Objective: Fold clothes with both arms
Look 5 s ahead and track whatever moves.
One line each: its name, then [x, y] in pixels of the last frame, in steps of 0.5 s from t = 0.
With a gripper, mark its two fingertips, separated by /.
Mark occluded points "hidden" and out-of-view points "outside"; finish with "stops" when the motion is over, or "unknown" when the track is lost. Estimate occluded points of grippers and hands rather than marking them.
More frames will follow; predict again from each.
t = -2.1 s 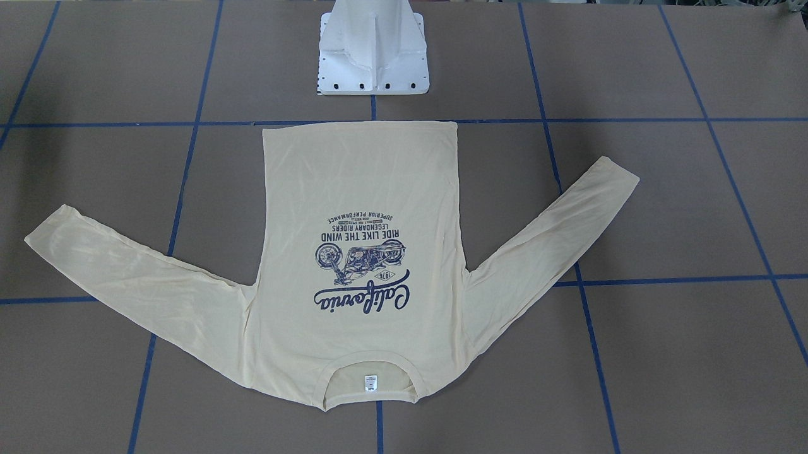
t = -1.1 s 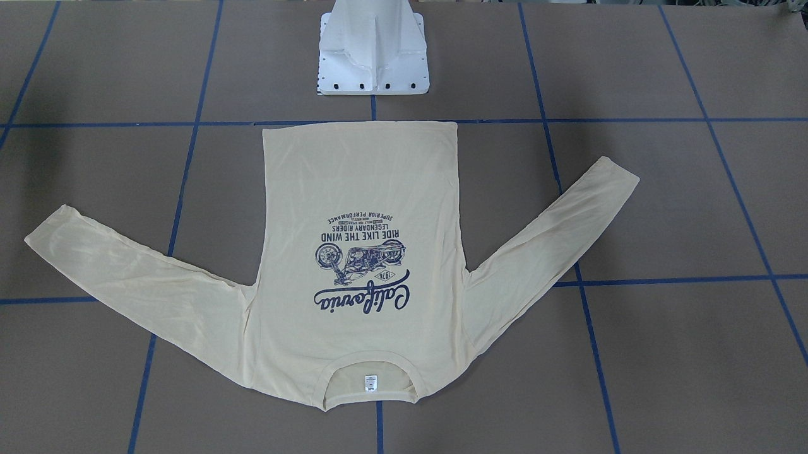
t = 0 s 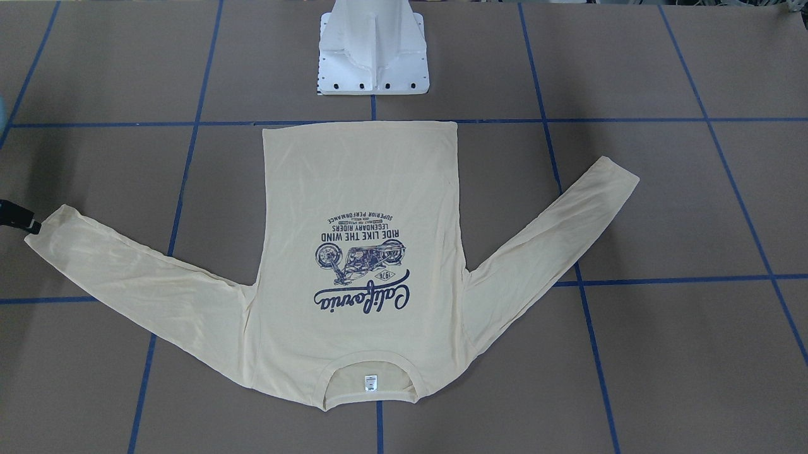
cream long-sleeve printed shirt: [353, 266] [353, 266] [353, 266] [353, 266] [353, 266] [354, 266] [363, 267] [373, 268] [378, 268] [382, 267] [385, 266]
robot's right gripper: [38, 230]/outside [46, 245]/[8, 244] [43, 240]/[6, 238] [44, 240]/[7, 237] [40, 240]/[25, 238] [41, 239]/[40, 238] [95, 257]/[95, 257] [241, 286]/[241, 286] [352, 311]/[352, 311] [423, 295]/[422, 295] [450, 286]/[448, 285]

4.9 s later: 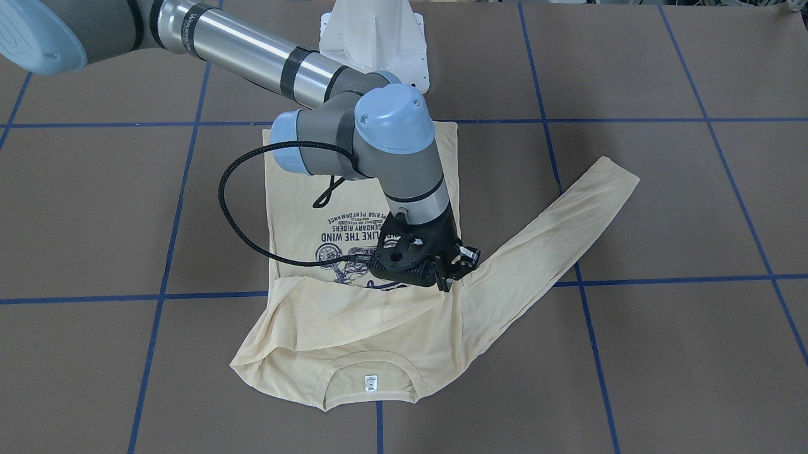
robot's left gripper: outside outside/[792, 187] [734, 231]/[694, 219] [681, 212]/[649, 206] [666, 188]/[643, 183] [658, 183]/[635, 178] [651, 181]/[630, 177] [648, 182]/[628, 178] [646, 182]/[628, 178] [643, 182]/[630, 179] [635, 181]/[635, 181]
robot's right gripper: [447, 287]/[446, 287] [486, 272]/[454, 267] [462, 260]/[417, 254] [369, 258]/[327, 250] [347, 263]/[307, 253] [342, 261]/[302, 251] stops

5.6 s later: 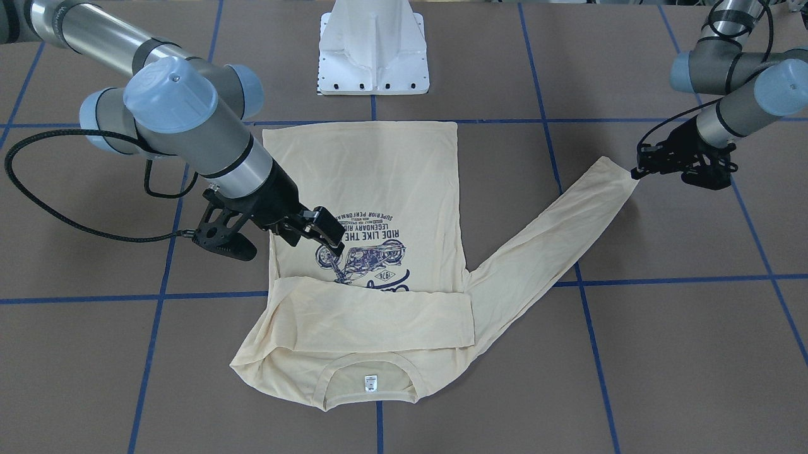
cream long-sleeve printed shirt: [385, 266] [385, 266] [385, 266] [385, 266] [385, 266] [385, 266] [385, 266] [385, 266] [380, 267] [370, 269] [367, 269]
robot's left gripper: [632, 176]/[632, 176] [646, 182]/[629, 178] [646, 182]/[628, 179] [645, 183]/[628, 180] [643, 182]/[628, 180] [642, 182]/[629, 180] [637, 182]/[633, 181] [629, 179]/[629, 179] [574, 168]/[574, 168] [468, 221]/[468, 221] [362, 273]/[362, 273]
robot's right gripper: [339, 252]/[299, 243] [336, 251]/[296, 242] [333, 251]/[293, 242] [331, 252]/[291, 243] [330, 252]/[291, 243] [328, 253]/[288, 243] [324, 252]/[285, 242] [318, 253]/[279, 243] [253, 265]/[218, 251] [101, 273]/[69, 258] [44, 268]/[12, 256]

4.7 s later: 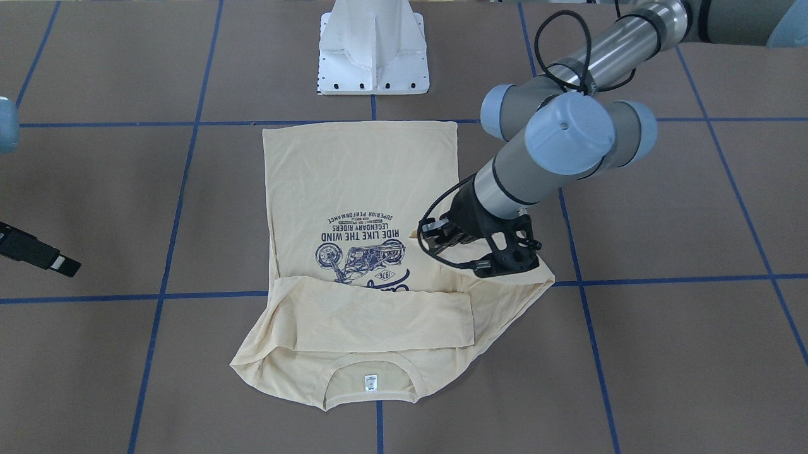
robot's left gripper: [435, 247]/[435, 247] [331, 277]/[331, 277] [279, 294]/[279, 294] [266, 293]/[262, 293] [286, 286]/[241, 285] [371, 227]/[329, 221] [466, 177]/[428, 167] [475, 168]/[437, 158] [471, 168]/[433, 158] stops
robot's right gripper: [78, 271]/[46, 258] [36, 267]/[4, 256] [32, 267]/outside [33, 269]/outside [56, 267]/[25, 253] [170, 216]/[140, 200] [262, 156]/[237, 143] [280, 144]/[254, 133] [279, 145]/[254, 133] [278, 142]/[258, 133] [272, 139]/[267, 136]

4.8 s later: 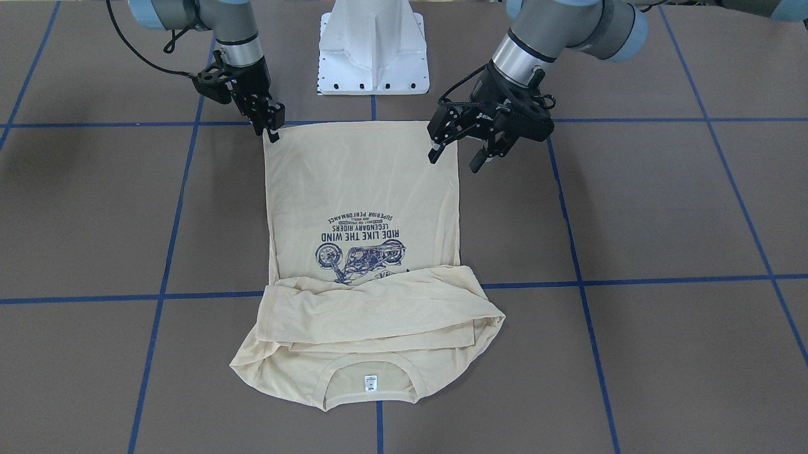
robot's left gripper: [470, 171]/[432, 162] [464, 170]/[427, 161] [455, 150]/[419, 146] [459, 118]/[425, 117] [452, 120]/[428, 120] [445, 125]/[428, 126] [447, 124]/[430, 125] [448, 120]/[431, 121] [446, 120]/[432, 121] [438, 117]/[438, 117] [436, 96]/[435, 96]
robot's right gripper: [275, 142]/[262, 135] [270, 135]/[269, 134] [256, 121]/[256, 120] [253, 117]/[252, 117] stops

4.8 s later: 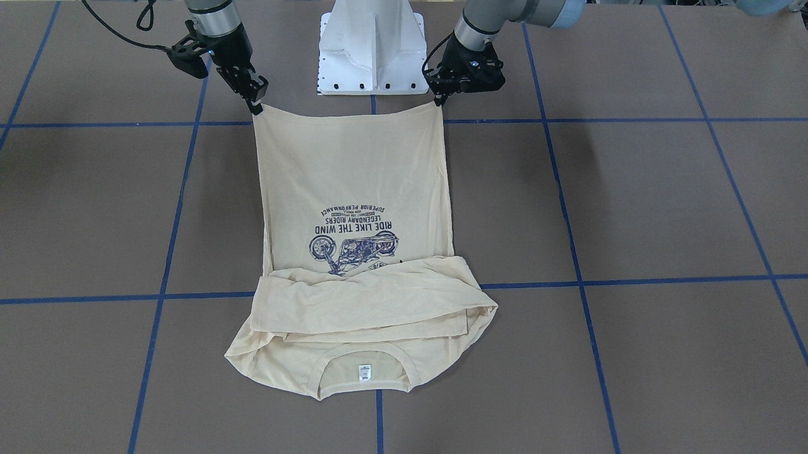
cream long-sleeve printed shirt: [357, 257] [358, 265] [358, 272] [359, 284] [359, 298] [360, 307] stops
robot's left gripper: [437, 105]/[437, 105] [439, 87]/[439, 87] [455, 121]/[454, 121] [459, 188]/[458, 188] [471, 240]/[471, 241] [484, 281]/[484, 282] [481, 309]/[481, 309] [485, 319]/[485, 319] [488, 324]/[488, 325] [490, 327]/[489, 327] [498, 324]/[485, 331]
robot's right gripper: [258, 114]/[257, 114] [246, 110]/[245, 109] [242, 148]/[241, 147] [229, 218]/[228, 218] [227, 279]/[227, 278] [227, 316]/[226, 315] [229, 341]/[229, 340] [237, 347]/[236, 346] [237, 352]/[236, 351] [241, 354]/[238, 351] [257, 363]/[234, 343]

